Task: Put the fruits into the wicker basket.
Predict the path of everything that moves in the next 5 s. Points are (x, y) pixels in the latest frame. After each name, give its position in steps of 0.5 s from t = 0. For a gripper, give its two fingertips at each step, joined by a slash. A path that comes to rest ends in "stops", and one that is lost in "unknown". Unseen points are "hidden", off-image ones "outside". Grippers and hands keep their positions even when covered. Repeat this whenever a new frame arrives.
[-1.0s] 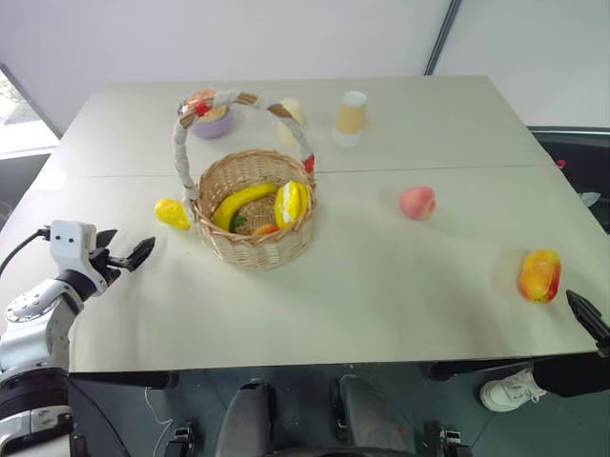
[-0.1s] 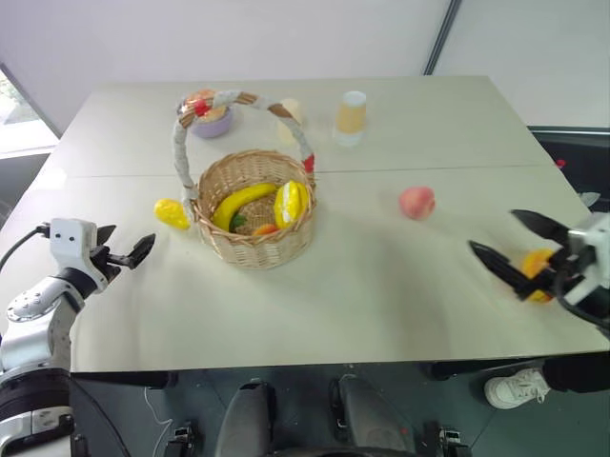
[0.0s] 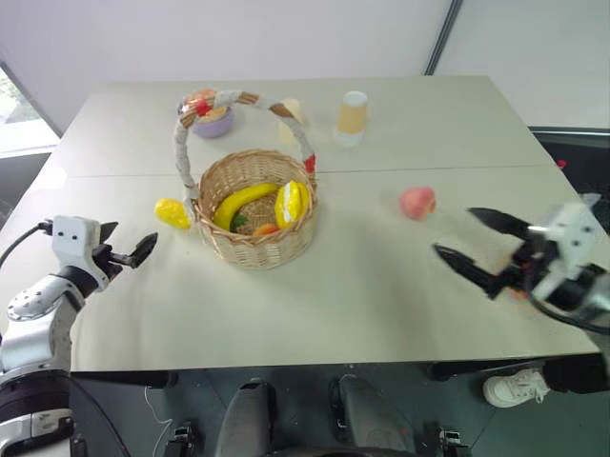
yellow pear: (173, 213) (173, 213) (173, 213) (173, 212) (125, 199) (253, 179) (251, 198) (248, 211) stops
pink peach: (417, 202) (417, 202) (417, 202) (417, 202) (417, 202) hidden hidden (417, 201) (394, 199) (298, 196) (246, 212)
yellow starfruit: (291, 204) (291, 204) (291, 204) (291, 204) (291, 204) (291, 204) (287, 203) (284, 202) (282, 202) (275, 205) (284, 204)
left gripper: (118, 222)/(158, 232) (142, 198)/(174, 228) (174, 193)/(187, 227) (181, 200)/(187, 223) (121, 185)/(142, 208) (243, 164)/(271, 187) (273, 181)/(300, 213) (293, 192)/(320, 230) (275, 194)/(303, 230) (195, 199)/(225, 229) (193, 196)/(223, 229)
right gripper: (433, 245)/(467, 209) (335, 276)/(353, 224) (328, 280)/(342, 226) (307, 266)/(323, 205) (308, 269)/(322, 208) (321, 247)/(336, 190) (371, 217)/(394, 186) (402, 198)/(429, 184) (380, 204)/(402, 185) (288, 212)/(307, 170) (243, 207)/(265, 162)

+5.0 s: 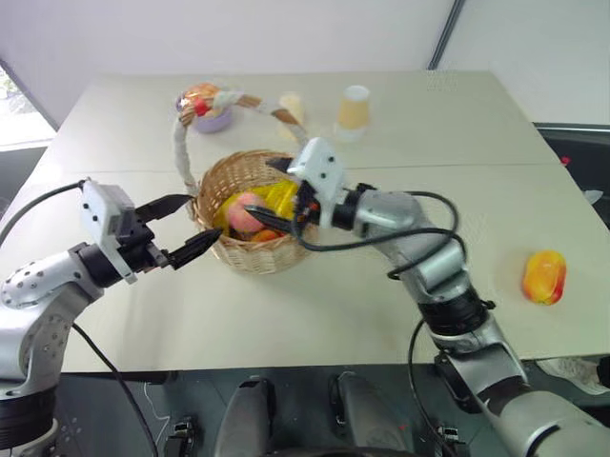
pink peach: (246, 212) hidden (234, 228) (234, 228) hidden (235, 228) (236, 229) (228, 232) (237, 224) (280, 201) (371, 171)
red and yellow mango: (540, 275) (540, 275) (542, 274) (542, 266) (501, 214) (292, 212) (263, 211) (254, 211) (260, 204) (299, 184) (395, 160)
wicker basket: (253, 201) (253, 201) (253, 201) (253, 201) (253, 201) (253, 201) (251, 201) (245, 203) (255, 196) (302, 180) (400, 159)
yellow banana: (239, 203) (239, 203) (239, 203) (239, 203) (239, 203) (239, 203) (238, 203) (230, 205) (238, 200) (282, 183) (381, 160)
yellow starfruit: (284, 204) (284, 204) (284, 204) (284, 204) (284, 204) (284, 204) (283, 204) (275, 204) (283, 200) (325, 190) (418, 173)
left gripper: (193, 196)/(223, 229) (337, 211)/(354, 266) (371, 240)/(376, 295) (364, 239)/(371, 293) (333, 209)/(348, 259) (225, 198)/(250, 237) (205, 205)/(236, 241) (219, 200)/(250, 234) (228, 201)/(259, 232) (232, 202)/(262, 233) (237, 199)/(265, 230)
right gripper: (243, 207)/(265, 162) (425, 238)/(463, 211) (523, 260)/(561, 248) (525, 258)/(557, 239) (485, 222)/(520, 209) (285, 229)/(303, 195) (259, 209)/(283, 170) (297, 185)/(324, 159) (299, 166)/(322, 152) (352, 159)/(364, 155) (445, 151)/(458, 153)

